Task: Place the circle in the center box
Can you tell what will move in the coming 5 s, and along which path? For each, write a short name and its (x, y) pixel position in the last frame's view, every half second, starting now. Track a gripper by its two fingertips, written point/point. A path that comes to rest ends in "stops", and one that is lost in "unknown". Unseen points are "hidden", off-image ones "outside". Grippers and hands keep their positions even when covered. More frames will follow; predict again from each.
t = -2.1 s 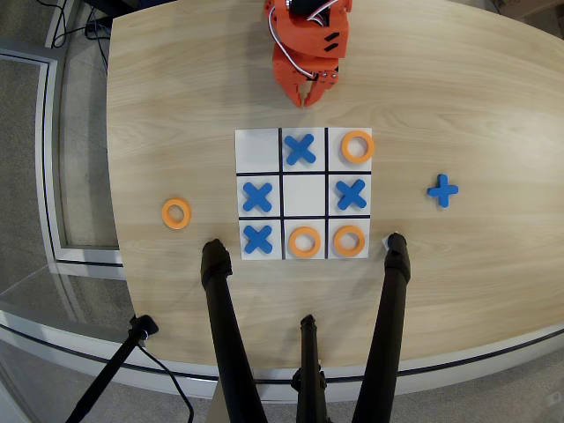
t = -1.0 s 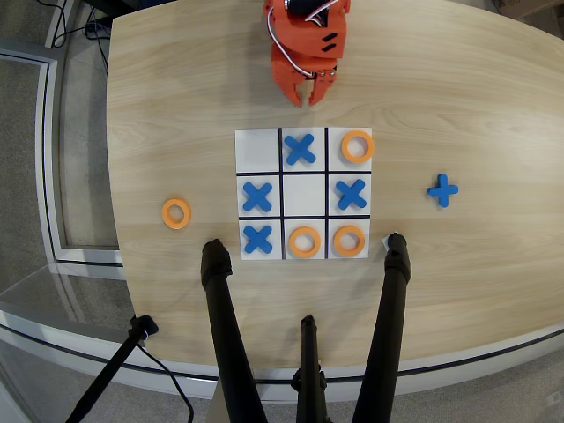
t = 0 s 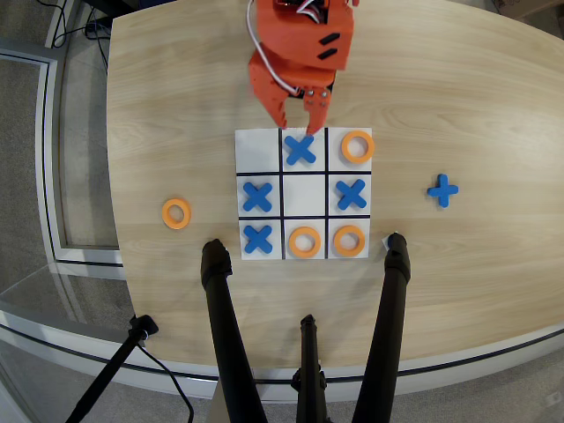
gripper: (287, 129)/(301, 132) (227, 173)/(239, 180) (186, 191)/(196, 200) (175, 218)/(184, 227) (172, 218)/(179, 226) (177, 209)/(184, 217) (176, 208)/(183, 216) (176, 200)/(183, 207) (179, 199)/(179, 199) (178, 206)/(178, 206) (199, 208)/(199, 208)

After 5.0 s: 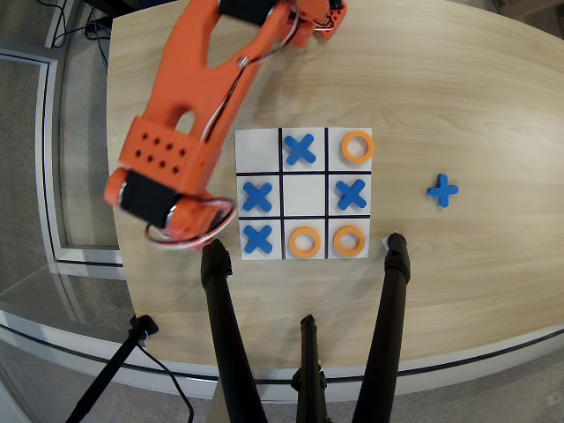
gripper: (199, 208)/(199, 208) (284, 166)/(284, 166) (312, 184)/(312, 184) (305, 194)/(307, 194) (290, 204)/(304, 210) (284, 120)/(301, 126) (282, 101)/(297, 105) (217, 137)/(230, 145) (180, 217)/(190, 228) (181, 226)/(190, 236) (179, 226)/(184, 232)

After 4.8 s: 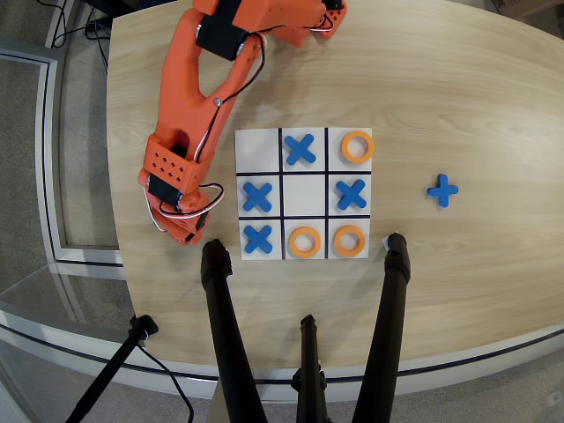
gripper: (180, 227)/(189, 236) (178, 225)/(178, 226) (180, 207)/(180, 207) (236, 168)/(236, 168) (308, 176)/(308, 176) (306, 186)/(306, 186) (302, 189)/(313, 193) (297, 181)/(311, 186) (300, 83)/(315, 86) (288, 104)/(302, 109) (169, 204)/(180, 215)

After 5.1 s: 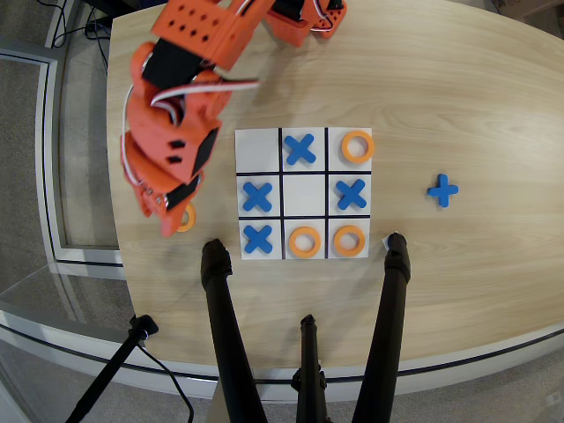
orange ring: (181, 216) hidden (181, 216) (176, 213) (172, 206) (176, 194) (190, 180) (190, 189) (251, 175) (316, 183) (306, 193)
gripper: (152, 217)/(161, 228) (171, 218)/(180, 227) (188, 220)/(200, 231) (181, 214)/(193, 224) (175, 204)/(187, 214) (189, 193)/(192, 196) (201, 186)/(203, 188) (206, 193)/(208, 195) (251, 198)/(254, 200) (326, 188)/(330, 189) (317, 198)/(320, 199)

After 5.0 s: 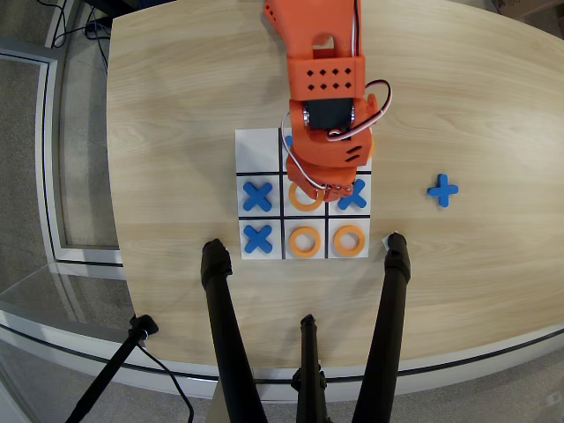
gripper: (317, 198)/(320, 199) (313, 194)/(316, 195) (311, 198)/(314, 199) (311, 200)/(318, 202) (284, 214)/(297, 218) (304, 129)/(319, 131) (313, 126)/(326, 126) (303, 114)/(303, 114) (299, 107)/(299, 107) (293, 104)/(293, 104) (218, 39)/(218, 39)

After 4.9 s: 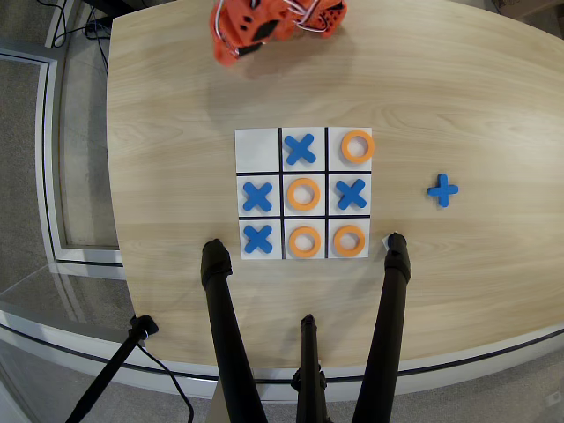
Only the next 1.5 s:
gripper: (223, 56)/(223, 56) (218, 22)/(218, 22) stops

